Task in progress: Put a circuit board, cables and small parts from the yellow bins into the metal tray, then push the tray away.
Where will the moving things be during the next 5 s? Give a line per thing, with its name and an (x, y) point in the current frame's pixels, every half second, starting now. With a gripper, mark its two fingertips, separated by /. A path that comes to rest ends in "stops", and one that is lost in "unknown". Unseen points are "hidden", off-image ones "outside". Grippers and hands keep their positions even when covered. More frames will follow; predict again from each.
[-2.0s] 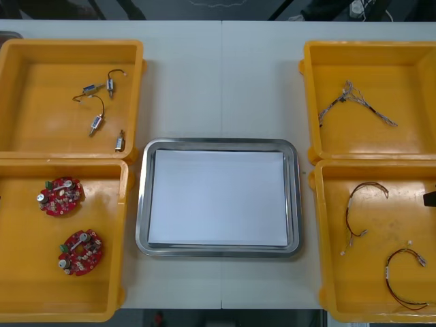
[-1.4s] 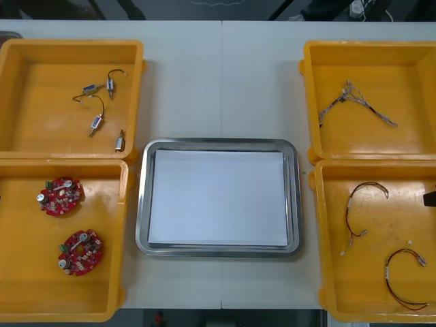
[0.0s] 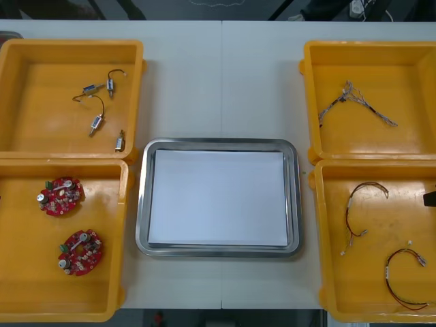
robot's left gripper: outside outside outside outside (6, 195)/outside (24, 188)/outside (35, 197)/(12, 201) (44, 193)/(21, 196) (46, 194)/(23, 197) (50, 196)/(28, 199) (46, 201)/(34, 203)
robot's right gripper: (425, 201)/outside (425, 201)/outside (425, 201)/outside (424, 203)/outside (425, 236)/outside (404, 253)/(429, 254) (384, 263)/(407, 266) (372, 266)/(394, 269) (371, 272)/(392, 275) stops

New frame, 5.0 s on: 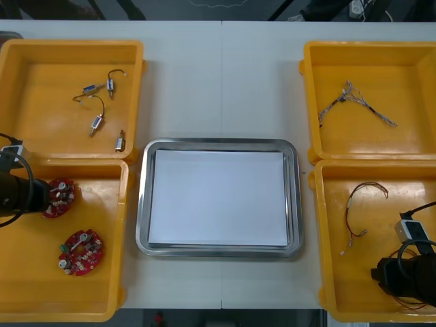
red circuit board: (54, 198) (51, 196) (56, 194) (123, 184) (167, 204) (176, 214) stops
multicolored cable: (403, 277) (404, 277) (413, 275) (417, 253) (413, 201) (414, 185) (411, 180) (410, 180) (400, 180) (350, 186) (295, 202)
robot's left gripper: (46, 201)/(34, 203) (41, 200)/(34, 201) (39, 195)/(30, 195) (106, 186)/(97, 186) (154, 205)/(146, 206) (164, 216)/(157, 216) (169, 218)/(150, 218) (170, 211)/(147, 211) (142, 171)/(116, 176) (88, 131)/(64, 128) (79, 93)/(58, 95)
robot's right gripper: (373, 274)/(395, 275) (385, 277)/(386, 277) (398, 273)/(398, 273) (411, 252)/(411, 252) (408, 203)/(409, 203) (418, 187)/(419, 187) (412, 182)/(413, 182) (410, 183)/(410, 183) (405, 182)/(406, 182) (347, 188)/(347, 188) (298, 203)/(298, 203)

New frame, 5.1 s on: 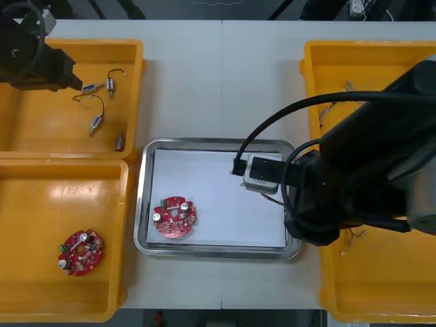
multicolored cable: (285, 206) (256, 215) (249, 220) (244, 217) stops
small blue solenoid with wire: (89, 91) (89, 91) (89, 91) (89, 91) (89, 91) hidden hidden hidden (67, 96) (65, 91) (82, 97)
robot's left gripper: (80, 88)/(59, 89) (83, 73)/(64, 70) (91, 84)/(73, 75) (90, 88)/(73, 81) (100, 94)/(83, 89) (107, 91)/(91, 86) (106, 92)/(90, 87) (98, 93)/(93, 90) (76, 98)/(71, 96) (72, 91)/(66, 88) (82, 102)/(74, 99)
robot's right gripper: (287, 207)/(287, 207) (252, 206)/(252, 205) (249, 227)/(248, 226) (245, 232)/(244, 209) (243, 224)/(243, 201) (256, 207)/(258, 183) (286, 182)/(291, 158) (304, 150)/(314, 127) (340, 126)/(356, 107) (367, 101)/(387, 87) (379, 108)/(399, 98)

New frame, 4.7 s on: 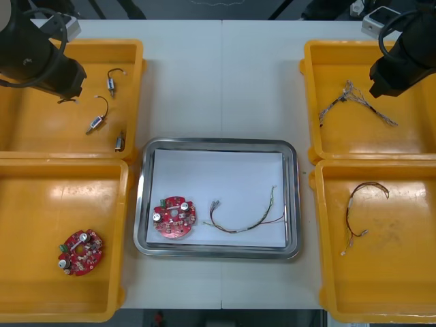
small blue solenoid with wire: (69, 91) (91, 101) (140, 139) (162, 154) (165, 163) (164, 170) (163, 177) stops
gray wire bundle: (367, 105) (367, 105) (367, 105) (367, 105) (367, 105) (367, 105) (367, 105) (367, 105) (367, 106) (368, 97) (357, 69)
robot's left gripper: (77, 94)/(70, 91) (98, 101)/(90, 98) (143, 138)/(134, 136) (169, 152)/(162, 150) (175, 162)/(168, 161) (182, 170)/(162, 165) (183, 166)/(162, 161) (164, 132)/(140, 133) (115, 111)/(92, 105) (97, 110)/(77, 102) (94, 114)/(77, 105)
robot's right gripper: (374, 95)/(395, 82) (390, 104)/(410, 92) (396, 95)/(412, 82) (396, 95)/(410, 82) (371, 106)/(385, 93) (372, 119)/(386, 107) (372, 122)/(386, 110) (370, 118)/(376, 113) (374, 115)/(374, 115) (379, 102)/(379, 102) (369, 73)/(369, 73)

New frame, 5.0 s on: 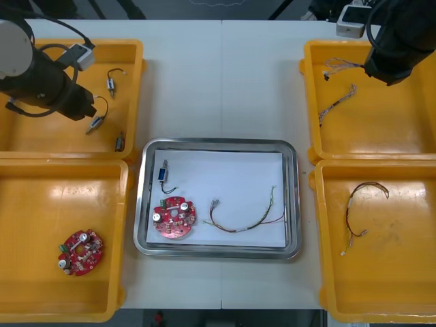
small silver solenoid with wire: (98, 120) (98, 120) (98, 120) (94, 121) (84, 110) (79, 104) (77, 101) (77, 101) (82, 101) (106, 111) (149, 135)
gray wire bundle: (357, 69) (310, 74) (268, 115) (251, 152) (251, 162) (249, 169) (246, 174) stops
robot's left gripper: (94, 114)/(77, 105) (105, 126)/(89, 116) (108, 131)/(94, 122) (101, 129)/(96, 126) (84, 119)/(78, 116) (86, 116)/(79, 113) (83, 115)/(75, 112) (83, 115)/(75, 112) (86, 115)/(78, 112) (110, 113)/(102, 111) (151, 148)/(143, 146)
robot's right gripper: (369, 73)/(369, 73) (325, 76)/(325, 75) (277, 111)/(277, 111) (263, 152)/(263, 151) (263, 159)/(263, 158) (258, 164)/(258, 164) (256, 177)/(257, 163) (260, 182)/(261, 159) (268, 165)/(281, 142) (309, 170)/(332, 156) (358, 177)/(384, 173)

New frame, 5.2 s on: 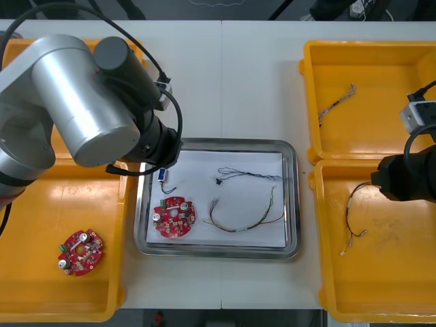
small silver solenoid with wire: (166, 145) hidden hidden hidden hidden hidden (182, 169) stops
robot's left gripper: (165, 154)/(157, 152) (187, 166)/(180, 165) (192, 173)/(184, 172) (198, 174)/(177, 170) (175, 147)/(151, 147) (100, 117)/(75, 115) (32, 157)/(5, 158) (11, 182)/outside stops
robot's right gripper: (375, 179)/(402, 177) (399, 193)/(426, 195) (414, 199)/outside (411, 201)/outside (372, 180)/(396, 178) (325, 180)/(346, 170) (275, 197)/(292, 179) (221, 222)/(229, 197) (220, 245)/(220, 219) (216, 252)/(216, 227) (220, 263)/(220, 239)

